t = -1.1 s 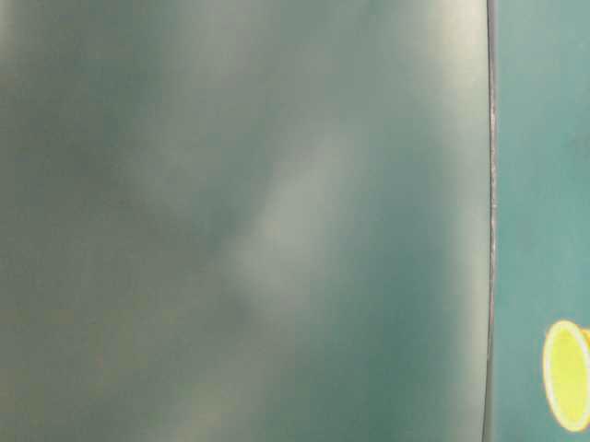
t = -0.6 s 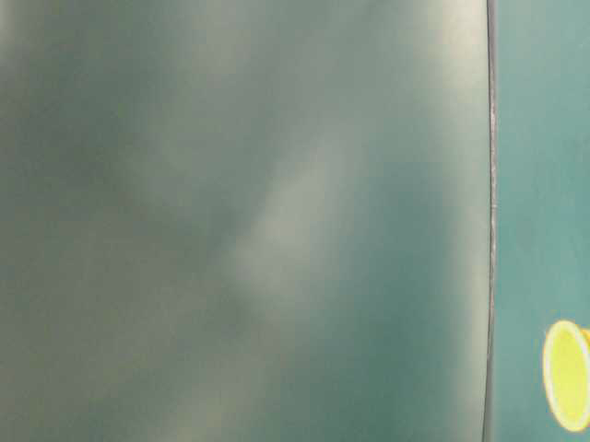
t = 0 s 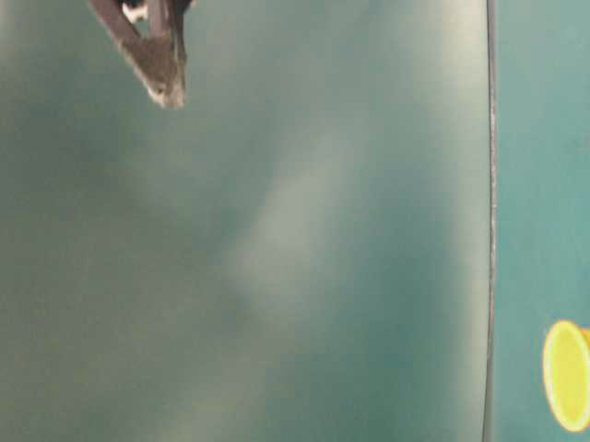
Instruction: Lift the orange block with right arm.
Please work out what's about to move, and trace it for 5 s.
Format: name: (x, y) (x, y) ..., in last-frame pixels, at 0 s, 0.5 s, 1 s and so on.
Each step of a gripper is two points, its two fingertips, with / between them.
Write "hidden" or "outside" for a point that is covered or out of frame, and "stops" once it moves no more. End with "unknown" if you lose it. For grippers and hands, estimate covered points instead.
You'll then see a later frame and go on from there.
black and white gripper: (167, 100)/(176, 103) (237, 213)/(243, 216) (394, 295)/(377, 302) (573, 310)/(525, 308) outside outside outside outside outside outside (442, 413)/(435, 401)

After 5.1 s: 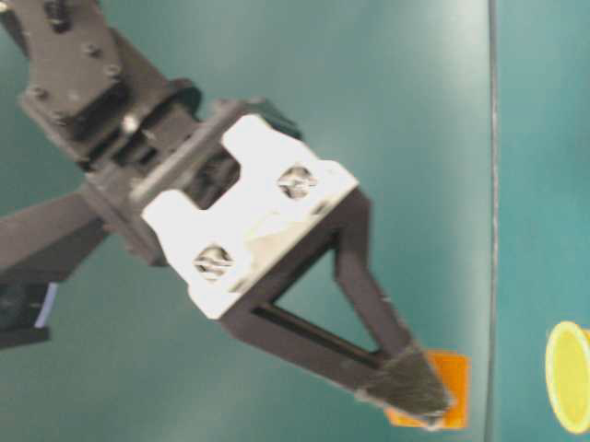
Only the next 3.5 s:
orange block: (428, 389) (360, 379) (361, 374) stops
black and white gripper: (442, 413)/(435, 401) (370, 404)/(367, 389) (372, 398)/(369, 384) stops

